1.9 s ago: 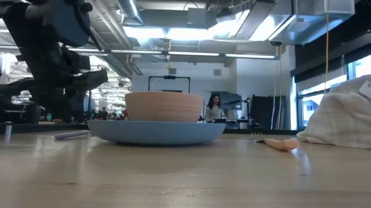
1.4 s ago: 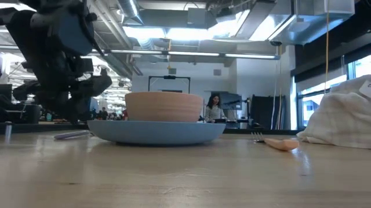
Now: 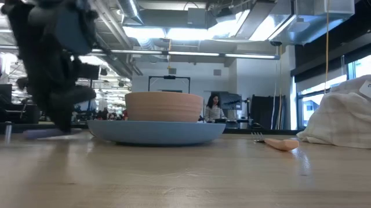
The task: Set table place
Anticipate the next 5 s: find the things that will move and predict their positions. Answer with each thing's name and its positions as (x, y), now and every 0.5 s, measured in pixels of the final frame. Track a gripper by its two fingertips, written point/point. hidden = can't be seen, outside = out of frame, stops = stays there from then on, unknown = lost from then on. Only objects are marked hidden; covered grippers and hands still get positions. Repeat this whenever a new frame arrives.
spoon with purple handle: (58, 133) (45, 135) (45, 135) (45, 135) (43, 135) (41, 135) (41, 135) (41, 135) (41, 135) (40, 131) (38, 117)
robot's left gripper: (67, 132)/(68, 132) (67, 79)/(67, 79) (36, 121)/(39, 126) (47, 121)/(52, 126) (22, 132)/(30, 136) (30, 140)/(35, 141) (29, 138)/(29, 141) (41, 132)/(44, 134) (45, 140)/(49, 141) (48, 141)/(49, 141) (39, 139)/(40, 140)

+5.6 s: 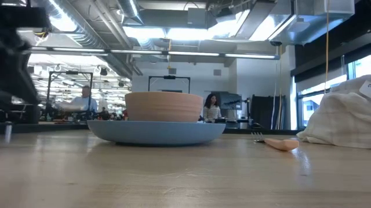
spoon with purple handle: (36, 101) (81, 58) (133, 57) (140, 67) (141, 94) (143, 103) (144, 104) stops
robot's left gripper: (36, 103)/(34, 104) (86, 55)/(84, 56) (139, 59)/(138, 59) (143, 69)/(142, 69) (143, 93)/(142, 93) (150, 111)/(147, 112) (169, 81)/(165, 83) (164, 12)/(166, 7) outside outside outside

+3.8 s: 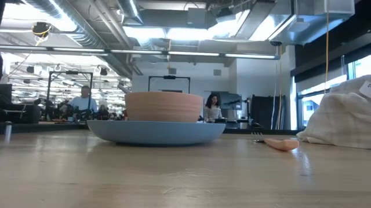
robot's left gripper: outside outside outside outside outside (93, 16)/(95, 7) (93, 23)/(94, 13) (98, 35)/(98, 25) (100, 40)/(100, 31) (103, 44)/(102, 35) (103, 57)/(103, 48)
robot's right gripper: outside outside outside outside outside outside outside outside/(282, 14) outside/(285, 12) (291, 1)/(284, 15) (286, 14)/(279, 27)

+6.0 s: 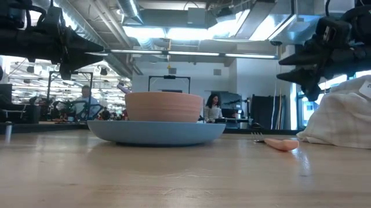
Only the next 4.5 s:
robot's right gripper: (280, 62)/(278, 74) (281, 66)/(279, 78) (289, 38)/(284, 52) (292, 42)/(287, 53) (296, 45)/(289, 54) stops

